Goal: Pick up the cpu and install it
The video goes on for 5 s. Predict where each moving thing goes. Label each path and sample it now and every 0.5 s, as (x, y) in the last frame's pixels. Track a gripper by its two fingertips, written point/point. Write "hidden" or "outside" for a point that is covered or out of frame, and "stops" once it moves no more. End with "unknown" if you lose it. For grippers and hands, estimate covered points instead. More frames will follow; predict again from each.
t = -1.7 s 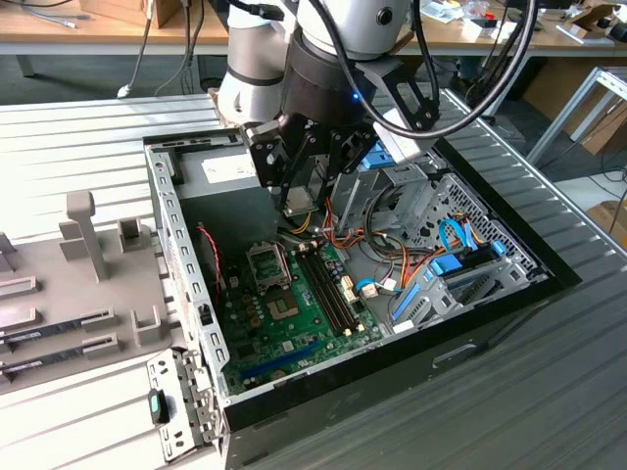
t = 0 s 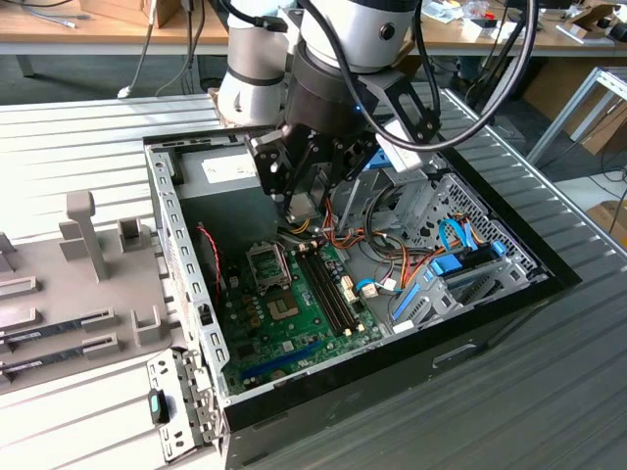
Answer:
silver square CPU chip: (302, 208) (303, 209) (304, 214) (304, 217) (305, 220) (305, 223) (306, 227) (306, 230) (306, 235) (307, 238) (307, 240)
gripper: (315, 208)/(284, 214) (316, 210)/(285, 215) (317, 214)/(286, 220) (317, 217)/(287, 223) (318, 221)/(287, 227) (318, 225)/(288, 231) (319, 228)/(288, 234) (319, 230)/(289, 237) (319, 234)/(289, 240) (319, 238)/(289, 245) (319, 241)/(289, 248)

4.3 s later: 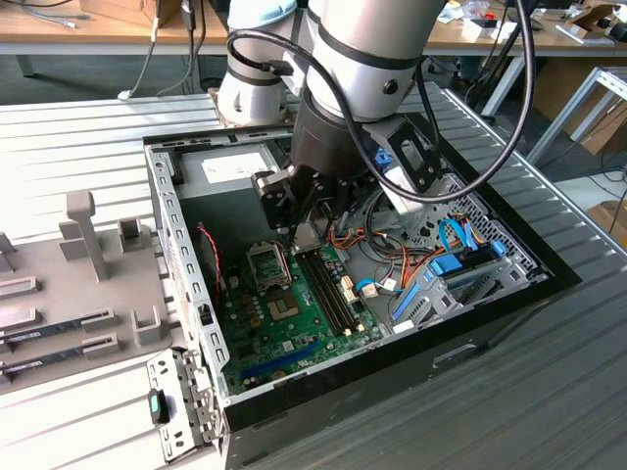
silver square CPU chip: (307, 237) (307, 239) (307, 242) (307, 244) (307, 246) (307, 248) (307, 250) (307, 252) (307, 254) stops
gripper: (319, 237)/(289, 243) (319, 240)/(289, 247) (319, 242)/(289, 249) (319, 244)/(289, 251) (319, 246)/(289, 253) (319, 248)/(289, 255) (319, 250)/(289, 257) (318, 252)/(289, 259) (318, 254)/(289, 261) stops

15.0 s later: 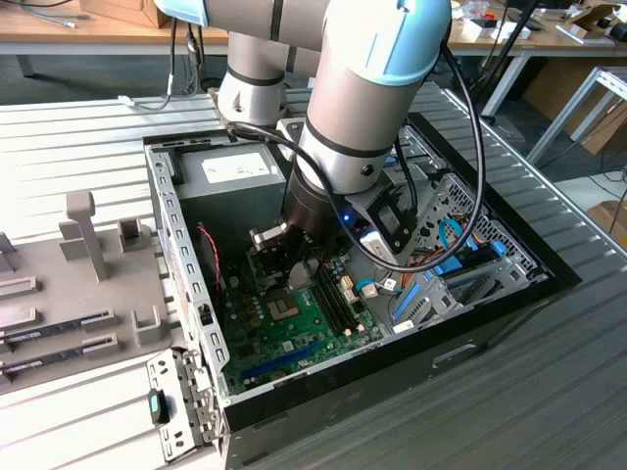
silver square CPU chip: (300, 276) (299, 277) (298, 278) (298, 280) (298, 281) (297, 283) (297, 284) stops
gripper: (311, 276)/(284, 283) (311, 276)/(283, 284) (310, 278)/(283, 285) (310, 279)/(282, 287) (309, 280)/(282, 288) (309, 282)/(282, 289) (308, 283)/(282, 291) stops

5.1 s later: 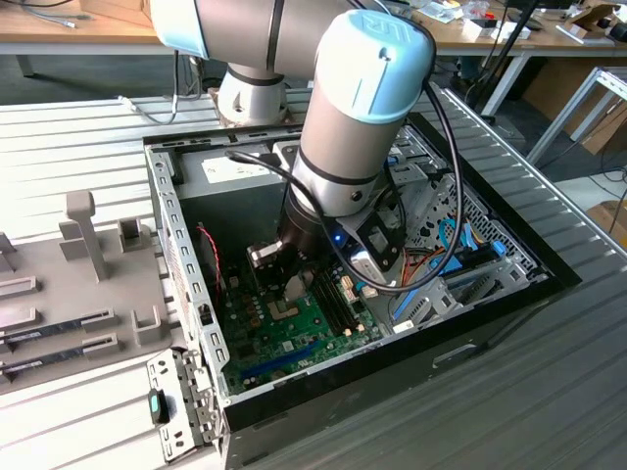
silver square CPU chip: (295, 289) (295, 290) (294, 291) (294, 292) (292, 294) (290, 296) (289, 299) (287, 302) stops
gripper: (307, 288)/(280, 295) (306, 288)/(280, 296) (306, 289)/(280, 296) (305, 291)/(278, 298) (303, 292)/(277, 299) (302, 295)/(276, 302) (301, 298)/(275, 305) (298, 303)/(272, 310) stops

